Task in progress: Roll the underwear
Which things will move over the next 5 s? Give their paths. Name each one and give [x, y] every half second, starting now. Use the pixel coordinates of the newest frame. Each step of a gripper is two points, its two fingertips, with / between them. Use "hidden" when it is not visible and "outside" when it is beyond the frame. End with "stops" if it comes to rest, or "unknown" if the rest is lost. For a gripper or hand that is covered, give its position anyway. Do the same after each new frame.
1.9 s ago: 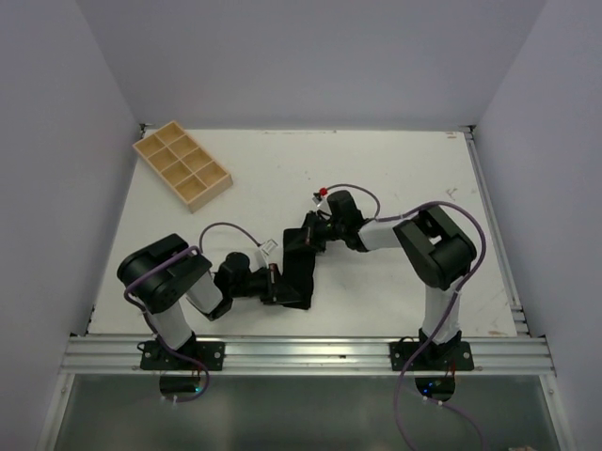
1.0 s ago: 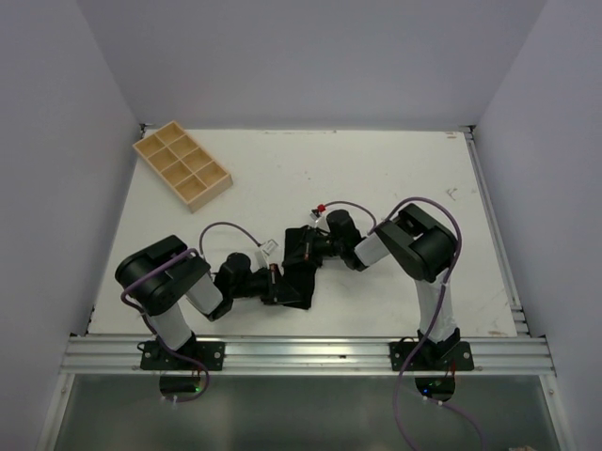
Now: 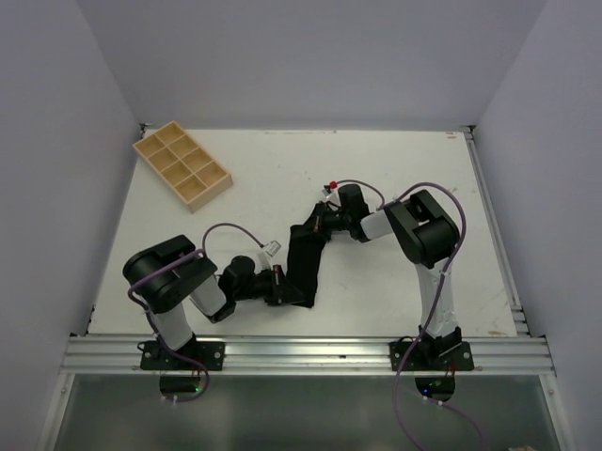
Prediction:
robot's left gripper: [305, 297]/[305, 297] [308, 295]/[308, 295] [308, 285]/[316, 285] [306, 282]/[317, 283] [287, 258]/[300, 258] [271, 271]/[284, 267] [277, 286]/[288, 281] [283, 286]/[293, 281] stops
robot's right gripper: [294, 237]/[294, 237] [294, 232]/[294, 232] [303, 214]/[305, 216] [316, 236]/[327, 242] [307, 265]/[326, 270] [307, 284]/[325, 288] [312, 289]/[313, 289] [307, 289]/[308, 290] [303, 288]/[304, 289] [302, 285]/[303, 285] [300, 283]/[301, 284]

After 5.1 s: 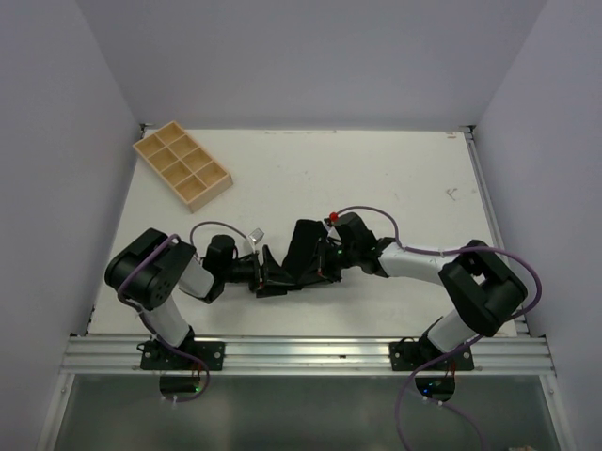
robot's left gripper: [286, 290]/[295, 281] [287, 286]/[295, 277] [290, 283]/[293, 279] [289, 287]/[290, 286] [289, 281]/[290, 279] [288, 286]/[289, 284] [287, 286]/[289, 284] [287, 286]/[288, 284] [286, 286]/[288, 284] [284, 287]/[288, 283] [272, 284]/[282, 274]
robot's right gripper: [299, 282]/[300, 283] [299, 284]/[300, 284] [299, 285]/[300, 285] [304, 287]/[311, 289] [298, 280]/[311, 271] [296, 295]/[306, 276] [286, 300]/[292, 278] [290, 299]/[293, 278] [292, 292]/[294, 278] [292, 287]/[293, 287] [297, 280]/[297, 279]

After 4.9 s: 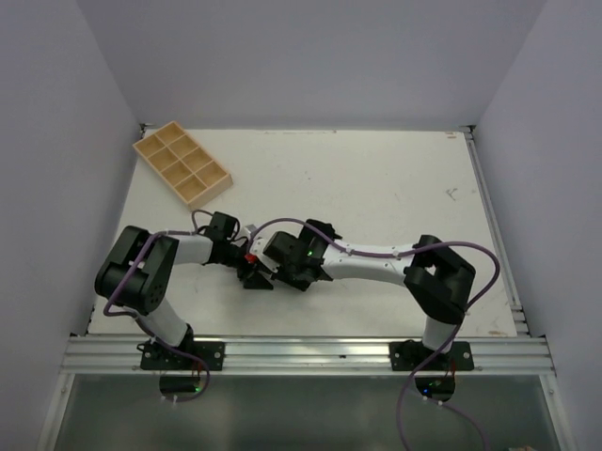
black underwear: [309, 254] [316, 253] [320, 253] [324, 253] [324, 255] [325, 256] [325, 256] [324, 255] [324, 252] stops
robot's left gripper: [272, 286]/[282, 276] [269, 255]/[279, 247] [274, 227]/[280, 229] [279, 218]/[282, 227] [298, 236]/[296, 247] [303, 246]/[299, 257] [306, 252]/[302, 261] [308, 257]/[308, 257] [314, 259]/[314, 259] stops
robot's right gripper: [297, 281]/[297, 280] [299, 276]/[300, 276] [305, 270]/[305, 270] [306, 270]/[306, 270] [308, 273]/[308, 273] [309, 271]/[309, 271] [309, 271]/[309, 271] [310, 270]/[313, 270] [316, 265]/[320, 264] [331, 253]/[338, 252] [305, 267]/[315, 257]

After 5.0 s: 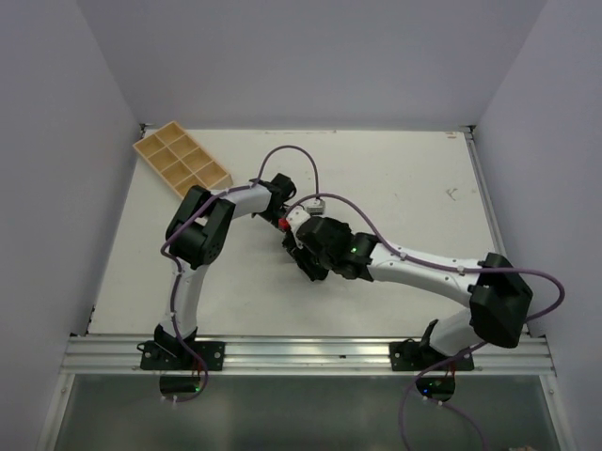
black underwear: [325, 249] [325, 248] [325, 248] [325, 248] [325, 248] [321, 249] [315, 253] [314, 256] [313, 265] [316, 267] [323, 270]
robot's left gripper: [314, 258]/[314, 258] [314, 258]/[314, 258] [314, 257]/[314, 257] [313, 257]/[313, 257] [314, 255]/[314, 257] [312, 247]/[314, 250] [288, 235]/[293, 237] [271, 214]/[280, 217] [249, 195]/[254, 196] [271, 224]/[273, 230] [298, 244]/[297, 252]
robot's right gripper: [305, 267]/[314, 257] [312, 280]/[319, 264] [317, 279]/[323, 263] [317, 277]/[321, 264] [319, 272]/[322, 266] [317, 273]/[320, 268] [307, 280]/[310, 274] [306, 285]/[309, 280] [302, 286]/[305, 283] [305, 284]/[308, 283] [312, 285]/[314, 285]

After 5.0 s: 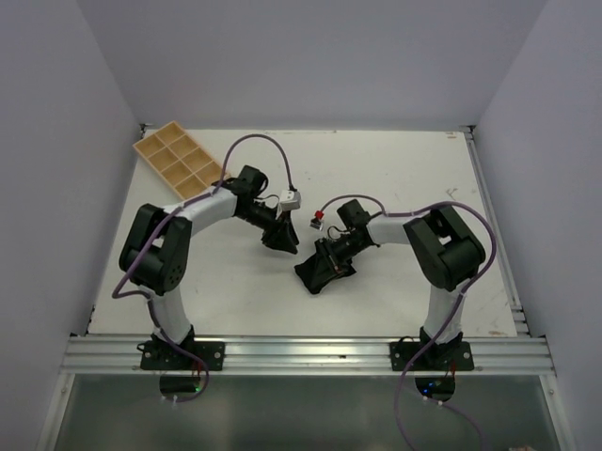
black underwear: [324, 271] [327, 273] [330, 276] [331, 278] [335, 280] [339, 283] [343, 287] [342, 287] stops
robot's left gripper: [299, 243]/[297, 251] [310, 252]/[307, 259] [318, 260]/[312, 268] [319, 275]/[316, 278] [323, 281]/[322, 282] [327, 283]/[326, 284] [330, 289]/[328, 290] stops
robot's right gripper: [312, 285]/[315, 285] [314, 287]/[316, 287] [317, 292]/[318, 292] [317, 292]/[319, 293] [323, 293]/[328, 293] [330, 287]/[337, 287] [335, 270]/[346, 268] [332, 281]/[346, 272] [318, 295]/[331, 280] [318, 302]/[328, 285] [326, 306]/[333, 289]

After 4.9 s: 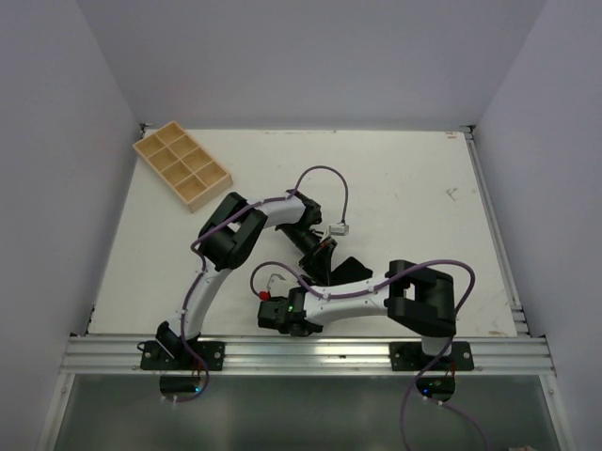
black underwear: [340, 283] [340, 282] [339, 285] [318, 278] [296, 271] [288, 268] [289, 269] [292, 271] [295, 272] [300, 270] [305, 269]
robot's left gripper: [331, 287]/[330, 288] [331, 286]/[330, 288] [322, 257]/[322, 261] [291, 201]/[297, 206] [240, 170]/[252, 173] [260, 209]/[265, 214] [281, 236]/[282, 245] [279, 250]/[278, 260] [277, 262]/[277, 271] [283, 267]/[283, 268] [288, 267]/[288, 268]
robot's right gripper: [325, 306]/[333, 288] [331, 298]/[335, 292] [331, 297]/[336, 291] [325, 277]/[331, 273] [274, 276]/[279, 272] [276, 279]/[279, 276] [278, 281]/[281, 278] [282, 283]/[285, 281] [285, 283]/[288, 281] [289, 281]/[295, 279] [296, 278]/[305, 274]

